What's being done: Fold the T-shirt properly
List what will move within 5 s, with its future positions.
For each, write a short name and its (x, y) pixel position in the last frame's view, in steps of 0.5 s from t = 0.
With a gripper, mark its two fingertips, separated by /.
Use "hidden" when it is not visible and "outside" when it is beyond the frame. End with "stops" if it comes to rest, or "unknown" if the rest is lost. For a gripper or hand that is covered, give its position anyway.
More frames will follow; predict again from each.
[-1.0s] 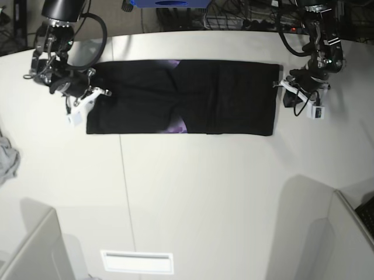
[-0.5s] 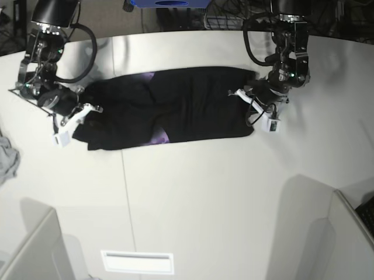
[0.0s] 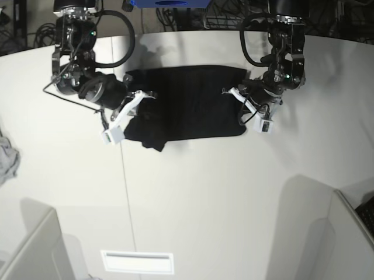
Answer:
black T-shirt with sun print: (185, 105) (196, 105) (199, 104) (200, 104) (203, 104) (204, 104) stops
robot's left gripper: (233, 114)/(233, 114) (241, 115)/(241, 115) (272, 106)/(272, 106) (271, 106)/(271, 106) (277, 98)/(277, 98) (319, 85)/(319, 85) (331, 85)/(331, 85) (325, 85)/(325, 85) (325, 86)/(325, 86) (293, 109)/(285, 108) (251, 108)/(226, 109)
robot's right gripper: (154, 121)/(152, 121) (194, 120)/(191, 119) (189, 121)/(186, 121) (195, 123)/(192, 123) (201, 123)/(198, 123) (203, 121)/(197, 120) (254, 117)/(240, 121) (186, 133)/(186, 133) (222, 86)/(222, 86) (212, 100)/(211, 100) (175, 107)/(175, 107)

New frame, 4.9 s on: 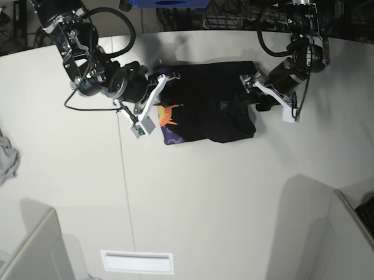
black T-shirt with sun print: (205, 102) (203, 99) (213, 92) (200, 95) (195, 95) (192, 94) (192, 83) stops
robot's left gripper: (257, 112)/(232, 112) (236, 107)/(233, 108) (230, 119)/(228, 117) (192, 124)/(192, 121) (187, 124)/(188, 120) (182, 123)/(182, 119) (165, 143)/(171, 114) (216, 174)/(213, 167) (280, 58)/(280, 58) outside outside
robot's right gripper: (174, 107)/(174, 107) (151, 120)/(151, 120) (123, 117)/(123, 117) (96, 102)/(96, 102) (97, 101)/(97, 101) (97, 101)/(97, 101) (97, 100)/(97, 100) (96, 86)/(96, 86) (93, 29)/(93, 29) outside outside

